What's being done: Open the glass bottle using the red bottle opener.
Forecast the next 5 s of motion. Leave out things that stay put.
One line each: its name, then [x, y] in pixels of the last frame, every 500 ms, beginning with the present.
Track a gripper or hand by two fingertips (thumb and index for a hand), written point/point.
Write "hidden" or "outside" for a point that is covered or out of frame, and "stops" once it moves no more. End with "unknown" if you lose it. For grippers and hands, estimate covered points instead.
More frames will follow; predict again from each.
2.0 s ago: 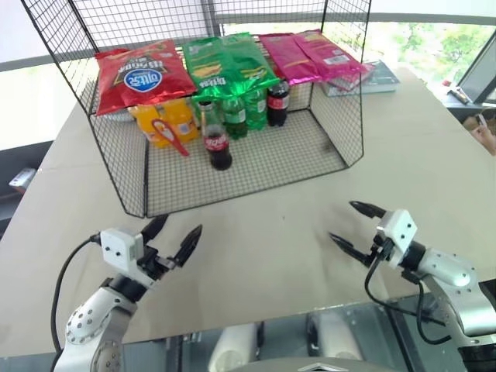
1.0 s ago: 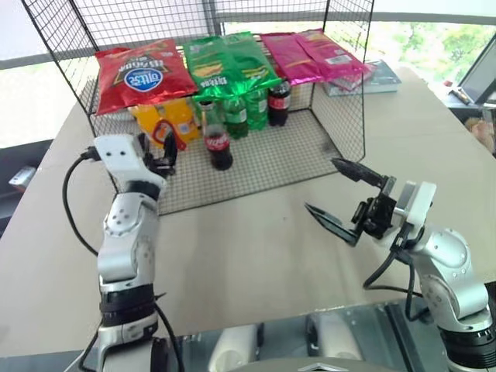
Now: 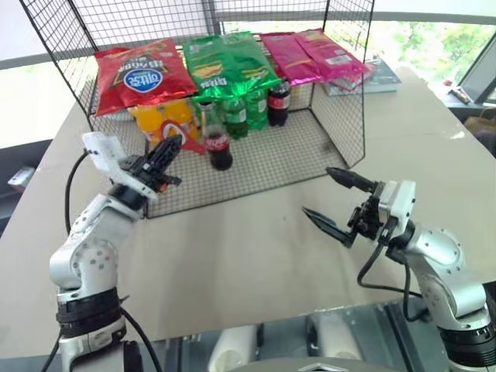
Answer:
red bottle opener: [181, 137] [178, 137] [181, 129] [194, 146] [233, 176] [253, 189] [264, 189] [277, 187] [286, 181] [295, 176] [301, 174]
glass cola bottle: [216, 139] [217, 139] [215, 139] [216, 139] [210, 140] [210, 140] [209, 140] [209, 140] [212, 140] [214, 140] [226, 153]
left gripper: [175, 136]/[181, 136] [173, 134]/[178, 134] [174, 125]/[179, 125] [187, 142]/[191, 143] [227, 170]/[231, 174] [250, 184]/[253, 188] [245, 183]/[253, 197] [237, 180]/[250, 206] [223, 161]/[242, 178] [209, 142]/[234, 149] [218, 146]/[243, 155]
right gripper: [325, 169]/[301, 207] [319, 172]/[295, 208] [316, 173]/[292, 209] [308, 176]/[288, 213] [274, 181]/[264, 212] [258, 193]/[252, 215] [265, 197]/[259, 212] [273, 198]/[269, 204] [281, 191]/[277, 197] [289, 185]/[284, 191] [295, 182]/[290, 188]
human hand: outside outside [480, 130]/[472, 129] outside outside outside outside [491, 136]/[484, 141] [489, 134]/[481, 139] [488, 132]/[479, 137] [492, 133]/[487, 129]

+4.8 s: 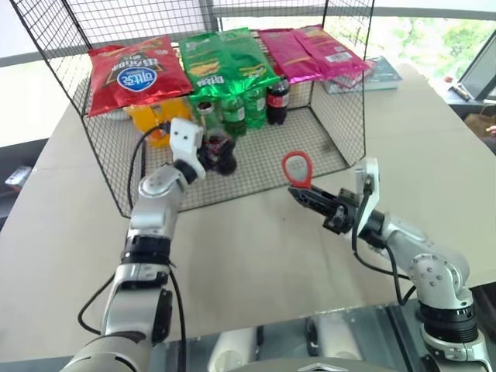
red bottle opener: [299, 174] [305, 175] [306, 176] [305, 177] [305, 178] [310, 179] [313, 179] [313, 179] [317, 175] [315, 177] [308, 174]
glass cola bottle: [218, 142] [237, 171] [248, 185] [246, 181] [248, 186] [247, 190] [245, 190] [244, 190] [258, 193] [263, 201] [263, 203]
left gripper: [207, 136]/[234, 141] [235, 160]/[256, 177] [249, 166]/[269, 189] [247, 149]/[272, 169] [254, 140]/[279, 164] [259, 154]/[281, 180] [256, 163]/[274, 184] [252, 162]/[268, 180] [270, 165]/[285, 185] [277, 175]/[291, 195] [269, 173]/[286, 200]
right gripper: [292, 183]/[288, 188] [300, 182]/[294, 188] [301, 182]/[297, 189] [300, 183]/[296, 190] [300, 183]/[295, 190] [305, 184]/[300, 190] [308, 184]/[303, 191] [308, 184]/[303, 191] [313, 180]/[307, 187] [313, 181]/[308, 188] [310, 175]/[303, 184]

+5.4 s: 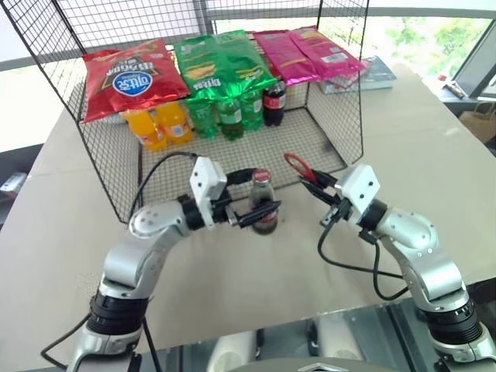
red bottle opener: [302, 170] [294, 170] [285, 173] [278, 179] [274, 178] [271, 175] [267, 172] [287, 178] [328, 198] [329, 207] [328, 207]
left gripper: [260, 170]/[281, 202] [260, 180]/[276, 207] [263, 185]/[276, 207] [263, 185]/[276, 208] [261, 185]/[275, 207] [260, 184]/[274, 205] [261, 185]/[276, 205] [263, 185]/[277, 206] [263, 185]/[278, 208] [257, 184]/[272, 211] [250, 180]/[266, 215]
right gripper: [307, 169]/[298, 178] [300, 169]/[291, 178] [291, 169]/[284, 179] [283, 170]/[279, 182] [280, 166]/[277, 178] [278, 162]/[277, 173] [273, 155]/[274, 165] [292, 168]/[290, 177] [335, 197]/[321, 208] [343, 188]/[317, 210] [345, 169]/[319, 197]

